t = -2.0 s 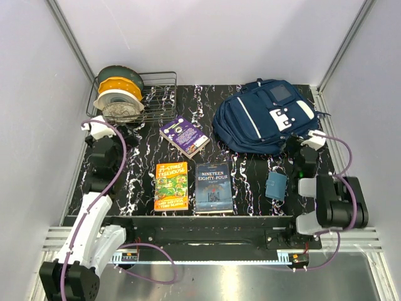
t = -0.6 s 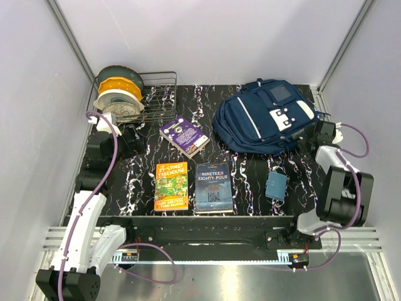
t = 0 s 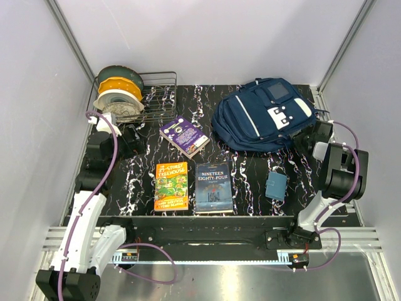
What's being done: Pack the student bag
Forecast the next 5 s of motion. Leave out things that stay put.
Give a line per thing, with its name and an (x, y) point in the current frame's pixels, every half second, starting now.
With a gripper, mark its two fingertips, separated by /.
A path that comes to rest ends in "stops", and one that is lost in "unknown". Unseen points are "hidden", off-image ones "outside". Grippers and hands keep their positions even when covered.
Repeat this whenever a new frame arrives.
navy blue backpack: (263, 115) (263, 117) (264, 119) (265, 120) (266, 120) (266, 120) (270, 122) (274, 123) (272, 122) stops
left gripper: (145, 151)/(133, 128) (145, 151)/(134, 128) (171, 156)/(162, 134) (214, 164)/(209, 145) (245, 164)/(244, 147) (261, 165)/(260, 150) (261, 156)/(255, 137) (251, 160)/(246, 142) (257, 155)/(254, 144) (268, 156)/(261, 141) (266, 154)/(259, 141)
right gripper: (292, 140)/(297, 133) (291, 142)/(295, 137) (292, 141)/(295, 137) (293, 137)/(296, 133) (293, 135)/(295, 132) (292, 134)/(295, 131) (286, 142)/(289, 139) (286, 146)/(288, 143) (285, 142)/(288, 139) (283, 137)/(286, 135) (283, 135)/(285, 133)

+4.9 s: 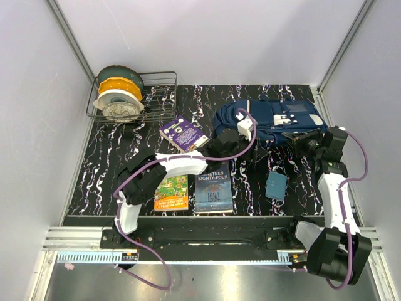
navy blue backpack: (269, 122) (269, 122) (269, 121) (269, 121) (269, 121) (269, 121) (269, 121) (269, 122) (267, 122) (269, 122) (258, 123)
left gripper: (265, 154)/(259, 141) (269, 149)/(261, 138) (269, 143)/(261, 134) (270, 140)/(262, 133) (270, 138)/(264, 133) (271, 136)/(266, 133) (271, 136)/(266, 133) (269, 136)/(265, 133) (261, 142)/(257, 139) (244, 144)/(241, 139) (242, 151)/(240, 147)

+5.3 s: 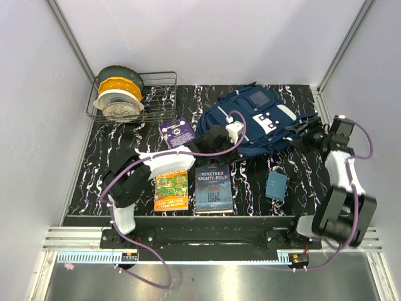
navy blue backpack: (251, 124) (252, 124) (253, 124) (253, 124) (252, 124) (255, 124) (259, 124) (261, 125) (262, 125) (262, 125) (266, 122)
left gripper: (241, 157)/(239, 152) (247, 154)/(246, 150) (248, 154)/(247, 149) (249, 154)/(247, 150) (248, 153)/(247, 149) (239, 150)/(238, 146) (228, 147)/(227, 142) (236, 150)/(235, 145) (242, 152)/(242, 147) (243, 151)/(242, 147) (235, 143)/(235, 139)
right gripper: (289, 140)/(286, 127) (268, 149)/(265, 137) (263, 150)/(260, 139) (262, 153)/(258, 142) (261, 147)/(259, 143) (267, 148)/(264, 141) (274, 150)/(270, 138) (263, 153)/(260, 143) (261, 155)/(259, 145) (260, 152)/(259, 148) (276, 143)/(274, 138)

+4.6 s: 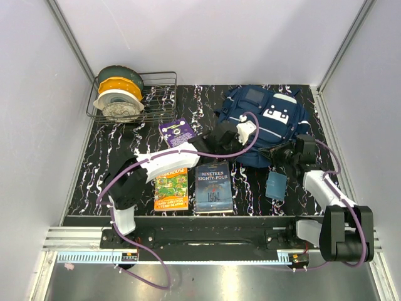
left gripper: (243, 150)/(242, 147) (234, 143)/(234, 138) (229, 140)/(228, 136) (239, 149)/(238, 145) (240, 149)/(239, 144) (233, 133)/(232, 129) (226, 127)/(226, 121) (221, 127)/(226, 112) (226, 137)/(228, 118) (249, 152)/(243, 123) (248, 134)/(246, 122)
right gripper: (260, 152)/(259, 149) (275, 144)/(273, 138) (271, 151)/(268, 137) (256, 156)/(255, 143) (257, 150)/(256, 146) (263, 135)/(261, 132) (263, 135)/(263, 131) (260, 129)/(259, 126) (257, 129)/(257, 126) (258, 132)/(258, 129) (264, 134)/(263, 130)

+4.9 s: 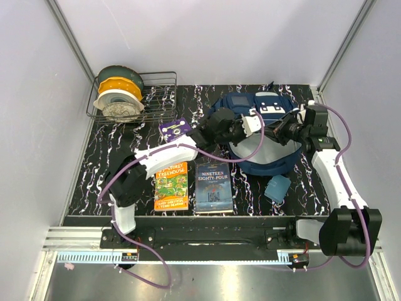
navy blue backpack: (258, 132) (253, 121) (250, 117) stops
Nineteen Eighty-Four book: (214, 187) (214, 187) (214, 187) (214, 187) (214, 187) (214, 187) (215, 187) (216, 187) (217, 182) (218, 170) (215, 163)
left gripper: (250, 135)/(248, 122) (238, 127)/(235, 118) (220, 144)/(219, 131) (199, 171)/(200, 152) (195, 173)/(192, 151) (204, 179)/(199, 158) (210, 181)/(205, 162) (209, 180)/(206, 160) (209, 170)/(204, 155) (207, 152)/(203, 144) (215, 143)/(210, 137)
right gripper: (264, 132)/(264, 128) (265, 150)/(258, 142) (261, 169)/(252, 158) (251, 182)/(241, 173) (245, 183)/(233, 173) (240, 184)/(230, 175) (236, 185)/(228, 176) (234, 183)/(228, 178) (233, 177)/(229, 174) (234, 167)/(231, 164) (231, 160)/(228, 158)

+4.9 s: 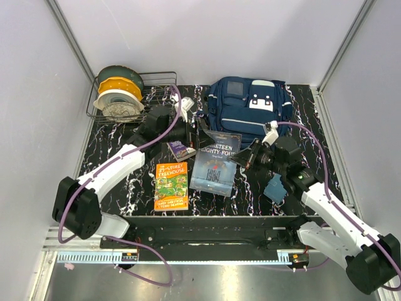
Nineteen Eighty-Four book: (216, 163) (212, 166) (208, 162) (201, 139) (205, 129) (212, 124) (214, 124) (216, 124) (218, 124) (238, 129) (279, 140)
left gripper: (215, 143)/(210, 137) (214, 143)/(211, 141) (211, 141)/(208, 139) (197, 117)/(195, 119) (198, 108)/(195, 110) (203, 103)/(199, 107) (201, 104)/(197, 108) (200, 105)/(197, 109) (202, 106)/(198, 110) (210, 115)/(208, 115) (225, 135)/(228, 126)
right gripper: (231, 160)/(228, 157) (227, 163)/(224, 160) (233, 161)/(224, 154) (237, 169)/(223, 158) (233, 165)/(221, 153) (226, 156)/(219, 145) (228, 148)/(223, 139) (230, 142)/(225, 136) (230, 140)/(226, 135) (247, 145)/(244, 139) (282, 158)/(281, 149)

